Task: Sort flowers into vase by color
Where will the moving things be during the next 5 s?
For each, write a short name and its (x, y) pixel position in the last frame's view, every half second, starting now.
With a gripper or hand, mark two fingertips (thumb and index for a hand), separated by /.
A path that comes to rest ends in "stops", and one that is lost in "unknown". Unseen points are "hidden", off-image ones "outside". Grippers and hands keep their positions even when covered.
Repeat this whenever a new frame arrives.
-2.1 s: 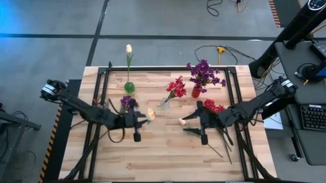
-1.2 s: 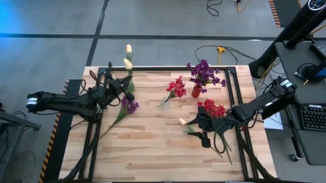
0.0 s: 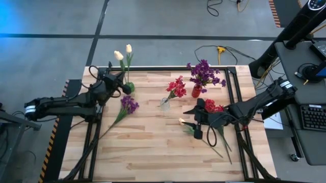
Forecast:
white tulip: (123, 66) (125, 65) (124, 65) (124, 66) (124, 67) (128, 70) (134, 70) stops
robot's left gripper: (125, 71)/(125, 71) (126, 70)/(126, 70) (126, 69)/(126, 69) (126, 70)/(126, 70) (125, 70)/(126, 70) (124, 70)/(127, 71) (124, 73)/(128, 76) (127, 83)/(130, 86) (132, 96)/(134, 100) (137, 105)/(139, 111) (140, 108)/(142, 113)
robot's right gripper: (182, 121)/(183, 114) (182, 121)/(183, 113) (182, 121)/(183, 113) (182, 121)/(183, 113) (182, 121)/(183, 113) (182, 121)/(183, 113) (182, 121)/(183, 113) (185, 121)/(187, 114) (191, 128)/(193, 123) (199, 131)/(203, 126) (208, 127)/(214, 123)

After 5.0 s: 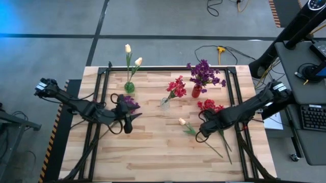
red flower sprig: (220, 120) (220, 120) (219, 120) (214, 120) (209, 118) (208, 117) (203, 115) (192, 116) (184, 114) (170, 111) (157, 102)
robot's left gripper: (140, 108)/(142, 113) (141, 108)/(142, 113) (141, 108)/(142, 113) (141, 108)/(142, 113) (141, 108)/(142, 113) (140, 106)/(142, 111) (140, 105)/(142, 110) (140, 106)/(142, 111) (142, 105)/(143, 111) (141, 102)/(142, 108) (139, 100)/(140, 106)
robot's right gripper: (208, 127)/(214, 123) (217, 126)/(222, 122) (218, 128)/(223, 125) (219, 127)/(219, 127) (220, 126)/(220, 126) (217, 123)/(217, 123) (205, 126)/(205, 126) (188, 130)/(188, 129) (179, 123)/(179, 123) (165, 115)/(165, 115) (157, 102)/(158, 102)

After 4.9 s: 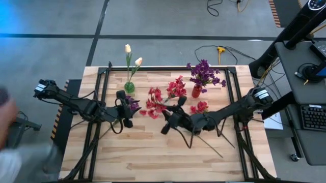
red flower sprig: (157, 104) (156, 94) (156, 92) (157, 91) (155, 94) (156, 96) (159, 99) (162, 101) (164, 106) (164, 107) (163, 105)
red flower sprig: (175, 90) (175, 88) (175, 87) (175, 86) (175, 86) (176, 86) (178, 86) stops
human hand: outside outside (137, 37)/(134, 40) (183, 18)/(180, 21) (231, 7)/(228, 9) outside outside outside outside outside outside
robot's right gripper: (158, 105)/(158, 105) (157, 96)/(158, 95) (159, 94)/(159, 94) (159, 94)/(159, 94) (158, 95)/(160, 93) (158, 97)/(160, 93) (161, 99)/(165, 94) (165, 100)/(169, 96) (170, 104)/(174, 100) (169, 101)/(174, 96) (168, 96)/(175, 90)

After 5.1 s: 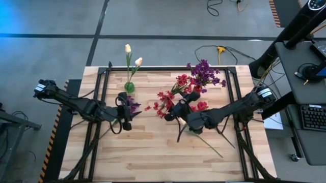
purple flower sprig: (124, 111) (124, 111) (124, 111) (124, 111) (124, 111) (124, 111) (124, 111) (124, 111) (125, 112) (127, 109) (127, 104)
robot's left gripper: (141, 105)/(142, 111) (141, 105)/(142, 111) (141, 105)/(142, 111) (135, 115)/(135, 121) (120, 121)/(123, 124) (116, 120)/(119, 124) (115, 120)/(119, 124) (116, 121)/(119, 124) (117, 122)/(117, 122) (120, 120)/(120, 120) (121, 115)/(121, 115)
robot's right gripper: (168, 96)/(176, 89) (169, 97)/(178, 88) (171, 96)/(180, 87) (183, 108)/(191, 97) (185, 113)/(191, 102) stops

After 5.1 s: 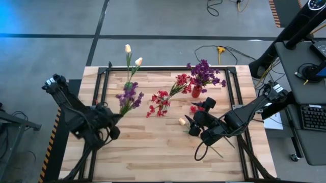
purple flower sprig: (127, 103) (128, 111) (134, 133) (144, 156) (147, 153) (153, 148) (157, 145) (160, 143) (162, 142) (169, 137) (184, 123)
robot's left gripper: (122, 115)/(123, 115) (125, 119)/(125, 119) (130, 129)/(130, 129) (141, 152)/(141, 152) (151, 148)/(151, 149) (157, 145)/(157, 145) (161, 142)/(161, 143) (164, 141)/(164, 141) (164, 140)/(165, 142) (162, 138)/(164, 147) (148, 148)/(146, 156)
robot's right gripper: (186, 115)/(191, 104) (184, 119)/(189, 108) (180, 135)/(180, 122) (188, 135)/(187, 121) (181, 146)/(181, 131) (167, 149)/(165, 134) (161, 154)/(159, 140) (159, 151)/(157, 140) (158, 147)/(157, 140) (160, 144)/(160, 142) (177, 128)/(176, 127)

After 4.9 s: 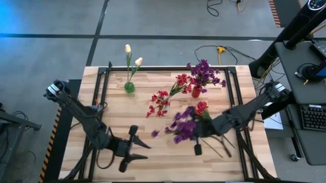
purple flower sprig: (181, 128) (194, 106) (204, 98) (208, 90) (208, 88) (208, 88) (208, 86) (209, 84) (208, 80) stops
robot's left gripper: (150, 149)/(148, 157) (140, 135)/(139, 141) (133, 121)/(133, 128) (130, 113)/(131, 119) (132, 114)/(132, 120) (141, 106)/(140, 111) (139, 101)/(139, 105) (140, 97)/(140, 101) stops
robot's right gripper: (173, 134)/(173, 133) (186, 109)/(186, 108) (193, 100)/(193, 100) (199, 92)/(200, 91) (196, 91)/(196, 91) (196, 90)/(196, 90) (199, 88)/(199, 88) (200, 86)/(201, 85) (200, 80)/(201, 80) stops

